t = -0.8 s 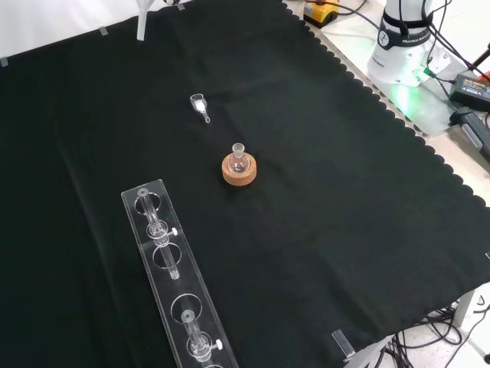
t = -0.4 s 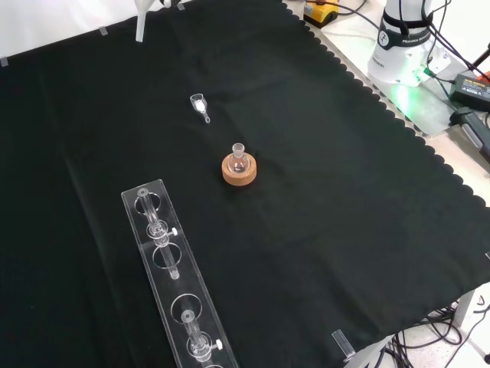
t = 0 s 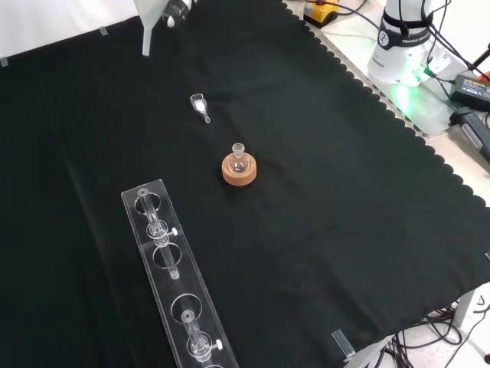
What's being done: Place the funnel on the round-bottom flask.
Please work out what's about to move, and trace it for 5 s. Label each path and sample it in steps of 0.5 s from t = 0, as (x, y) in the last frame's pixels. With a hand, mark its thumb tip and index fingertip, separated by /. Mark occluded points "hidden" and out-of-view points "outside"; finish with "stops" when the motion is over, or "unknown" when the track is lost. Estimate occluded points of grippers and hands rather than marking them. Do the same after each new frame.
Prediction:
translucent plastic funnel: (150, 12) (168, 24) (193, 39) (213, 59) (224, 82) (225, 101) (218, 110) (220, 108) (227, 108) stops
white and black robot hand: (168, 22)/(126, 0) (185, 44)/(139, 19) (208, 58)/(164, 36) (228, 78)/(185, 58) (240, 102)/(198, 85) (243, 119)/(202, 105) (235, 126)/(197, 113) (237, 124)/(199, 112) (245, 126)/(206, 114) (249, 127)/(209, 117) (248, 128)/(208, 118)

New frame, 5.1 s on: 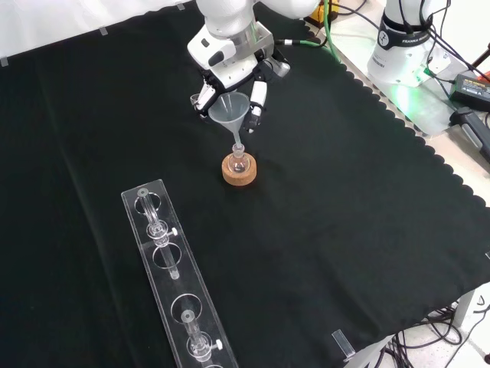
translucent plastic funnel: (229, 112) (229, 121) (228, 129) (230, 132) (232, 133) (234, 134) (230, 134) stops
white and black robot hand: (247, 128)/(208, 119) (247, 136)/(208, 127) (246, 145)/(208, 134) (247, 148)/(210, 137) (249, 149)/(211, 138) (250, 150)/(213, 139) (250, 149)/(199, 143) (255, 150)/(192, 143) (255, 144)/(187, 134) (247, 107)/(175, 96) (227, 25)/(151, 25)

